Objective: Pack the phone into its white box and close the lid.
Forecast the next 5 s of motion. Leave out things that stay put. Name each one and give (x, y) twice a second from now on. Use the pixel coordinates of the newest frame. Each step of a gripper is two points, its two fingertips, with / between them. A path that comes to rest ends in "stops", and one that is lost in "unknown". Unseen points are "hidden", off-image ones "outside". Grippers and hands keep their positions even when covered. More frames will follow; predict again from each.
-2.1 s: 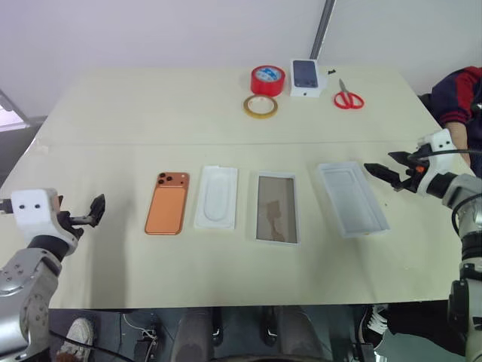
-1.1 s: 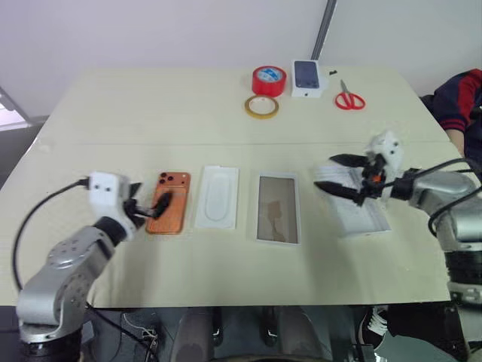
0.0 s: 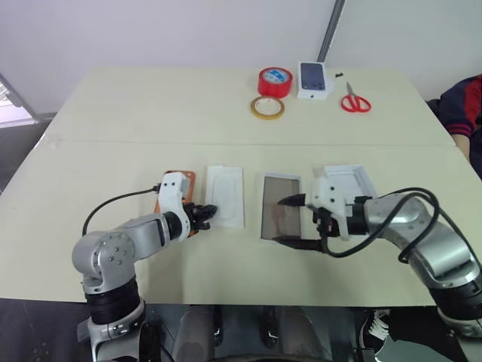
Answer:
orange phone: (174, 201) (174, 201) (174, 201) (174, 201) (174, 201) (174, 201) (173, 201) (170, 202) (166, 202) stops
white moulded insert tray: (224, 197) (219, 184) (210, 169) (211, 161) (229, 173) (242, 189) (247, 198) (245, 197) (242, 194) stops
white box base with brown interior: (282, 209) (270, 205) (255, 200) (246, 198) (246, 198) (246, 198) (246, 198) (246, 197) (242, 195) stops
white box lid with orange phone picture: (359, 201) (359, 201) (359, 201) (359, 201) (359, 201) (359, 201) (358, 201) (355, 199) (351, 197) stops
left gripper: (217, 208)/(209, 225) (207, 195)/(206, 212) (197, 180)/(196, 196) (198, 172)/(196, 189) (215, 184)/(215, 201) (231, 196)/(226, 212) (237, 194)/(210, 199) (195, 193)/(170, 185) (193, 225)/(172, 206) (193, 222)/(171, 206) (156, 199)/(129, 199)
right gripper: (272, 239)/(277, 203) (259, 242)/(265, 211) (242, 234)/(250, 211) (239, 226)/(242, 207) (264, 204)/(270, 185) (277, 191)/(285, 172) (271, 187)/(279, 172) (251, 177)/(253, 174) (242, 183)/(244, 179) (238, 182)/(240, 178) (203, 194)/(205, 190)

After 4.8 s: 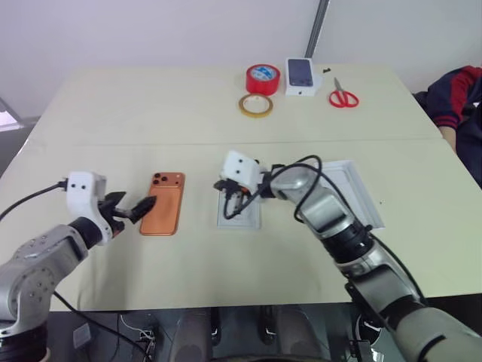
orange phone: (163, 204) (164, 203) (169, 202) (170, 200) (170, 198) (168, 200) (169, 201) (176, 181) (223, 184) (240, 189) (245, 191)
white box lid with orange phone picture: (347, 196) (349, 198) (352, 198) (351, 198) (349, 198) (349, 198) (349, 198) (353, 199) (351, 198) (356, 201) (358, 201)
left gripper: (157, 197)/(126, 193) (155, 202)/(134, 208) (177, 206)/(153, 213) (182, 207)/(161, 216) (185, 207)/(166, 216) (179, 195)/(163, 210) (175, 199)/(169, 207) (177, 182)/(173, 188) (223, 185)/(219, 190) (240, 189)/(236, 194) (257, 184)/(238, 196)
right gripper: (214, 186)/(215, 183) (188, 205)/(188, 201) (185, 209)/(186, 205) (186, 209)/(186, 205) (185, 209)/(186, 205) (185, 209)/(186, 205) (186, 209)/(187, 205) (202, 188)/(203, 184) (269, 184)/(271, 181) (291, 182)/(292, 179) (297, 180)/(297, 178)

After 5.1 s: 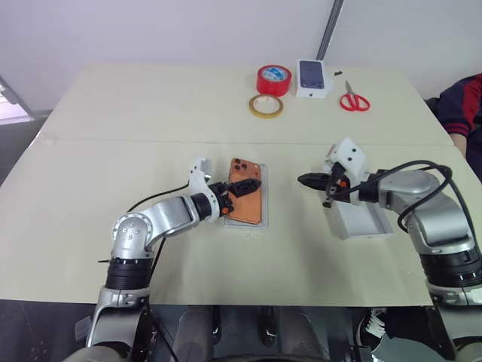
orange phone: (246, 191) (245, 192) (245, 195) (245, 195) (252, 197) (286, 207) (303, 213) stops
white moulded insert tray: (246, 195) (245, 195) (245, 195) (245, 195) (252, 197) (287, 208) (303, 214) stops
white box base with brown interior: (246, 195) (245, 196) (245, 196) (245, 196) (252, 198) (287, 208) (303, 215) stops
white box lid with orange phone picture: (358, 201) (355, 200) (357, 201) (359, 201) (360, 201) (364, 204) (364, 203) (362, 202) (361, 200) (344, 194) (257, 184)
left gripper: (261, 183)/(238, 196) (264, 192)/(238, 201) (249, 188)/(224, 187) (191, 188)/(187, 191) (231, 197)/(229, 200) (264, 208)/(262, 211) (278, 214)/(275, 216) (272, 208)/(270, 210) (268, 206)/(266, 208) (257, 200)/(256, 202) (222, 179)/(221, 181)
right gripper: (297, 179)/(298, 178) (297, 179)/(297, 178) (293, 185)/(294, 183) (278, 194)/(279, 191) (272, 198)/(273, 195) (305, 207)/(306, 204) (324, 210)/(325, 206) (336, 201)/(338, 197) (335, 201)/(337, 202) (319, 194)/(322, 198) (243, 179)/(249, 184)

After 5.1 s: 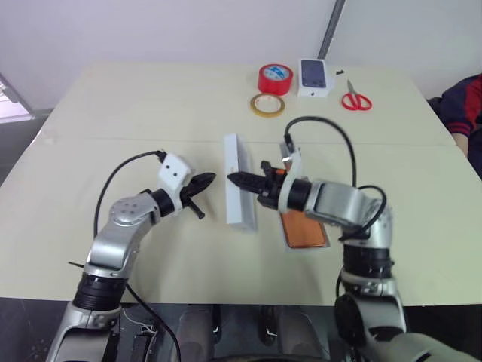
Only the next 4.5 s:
white box lid with orange phone picture: (240, 183) (274, 190) (283, 195) (287, 200) (291, 204) (308, 214) (309, 212) (310, 212) (312, 215) (312, 216)
left gripper: (215, 175)/(214, 177) (258, 184)/(257, 186) (262, 177)/(261, 180) (259, 174)/(257, 177) (268, 197)/(266, 199) (281, 212)/(279, 214) (285, 210)/(283, 212) (285, 202)/(283, 205) (289, 175)/(287, 177) (291, 185)/(289, 187)
right gripper: (227, 176)/(235, 182) (277, 178)/(282, 182) (303, 185)/(308, 185) (316, 194)/(320, 190) (314, 204)/(316, 199) (328, 209)/(329, 204) (329, 207)/(330, 203) (329, 208)/(330, 204) (330, 216)/(332, 213) (325, 228)/(327, 225)

